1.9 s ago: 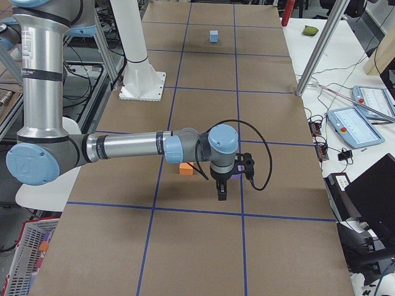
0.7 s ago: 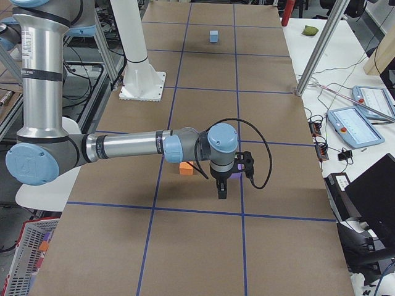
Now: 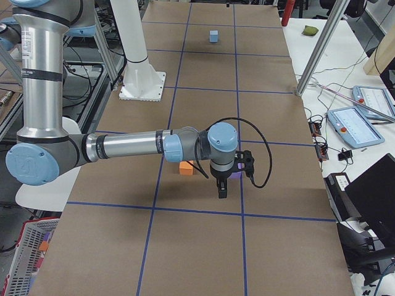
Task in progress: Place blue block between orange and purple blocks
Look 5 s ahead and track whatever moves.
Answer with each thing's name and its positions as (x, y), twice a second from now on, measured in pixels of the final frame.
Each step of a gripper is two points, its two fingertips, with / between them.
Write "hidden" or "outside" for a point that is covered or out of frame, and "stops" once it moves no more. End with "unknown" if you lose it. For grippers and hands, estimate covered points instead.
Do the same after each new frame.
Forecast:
light blue block: (214, 36) (214, 36) (214, 36) (214, 36) (214, 36) (214, 36) (217, 36) (221, 36) (222, 47) (222, 65) (221, 82)
robot's left gripper: (227, 6)/(227, 12) (221, 20)/(222, 25) (216, 28)/(217, 34) (213, 31)/(213, 38) (212, 34)/(212, 40) (212, 35)/(212, 40) (213, 33)/(213, 37) (220, 34)/(220, 39) (221, 55)/(222, 60) (220, 70)/(220, 75) (218, 81)/(218, 86)

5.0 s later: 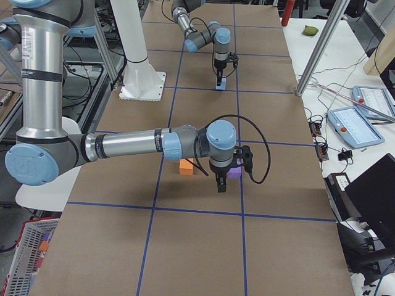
robot's left gripper: (218, 81)/(218, 86) (218, 80)/(217, 89) (223, 69)/(223, 77) (227, 49)/(227, 57) (228, 34)/(227, 41) (231, 17)/(229, 24) (232, 11)/(229, 19) stops
robot's right gripper: (219, 167)/(221, 188) (220, 162)/(222, 183) (232, 143)/(234, 163) (240, 100)/(242, 116) (232, 66)/(234, 78) (224, 60)/(225, 71) (221, 71)/(222, 80) (219, 76)/(220, 85) (218, 81)/(220, 90) (219, 83)/(220, 92) (217, 82)/(218, 88)

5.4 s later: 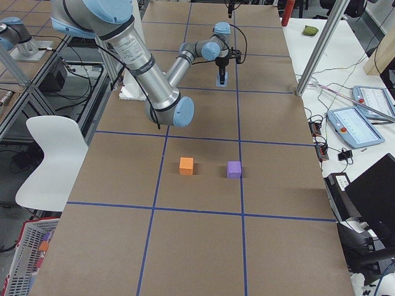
light blue block: (222, 79) (221, 109) (219, 138) (216, 152) (213, 164) (210, 166) (210, 167) (209, 167) (208, 167) (208, 167) hidden
robot's left gripper: (232, 12)/(229, 19) (232, 12)/(229, 19) (232, 12)/(229, 19) (232, 12)/(229, 19) (232, 12)/(229, 19) (232, 12)/(230, 19) (232, 12)/(230, 19) (232, 12)/(230, 19) (232, 12)/(230, 19) (231, 2)/(228, 8) outside
robot's right gripper: (224, 80)/(224, 87) (227, 102)/(228, 110) (219, 135)/(221, 144) (216, 155)/(216, 165) (212, 161)/(212, 171) (209, 163)/(209, 173) (209, 163)/(209, 173) (210, 158)/(211, 173) (221, 147)/(222, 164) (223, 168)/(227, 189) (219, 181)/(221, 203)

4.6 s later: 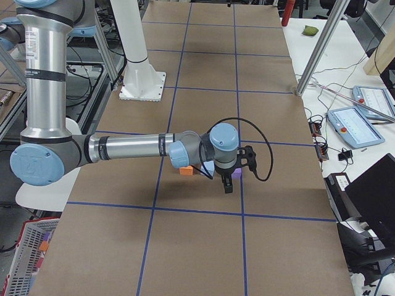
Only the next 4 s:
robot's left gripper: outside/(226, 4) outside outside/(224, 3) outside/(219, 2) stops
robot's right gripper: (222, 174)/(226, 195) (218, 182)/(221, 204) (220, 181)/(221, 203) (225, 178)/(227, 199) (227, 178)/(229, 200) (226, 177)/(228, 198) (219, 174)/(219, 196) stops

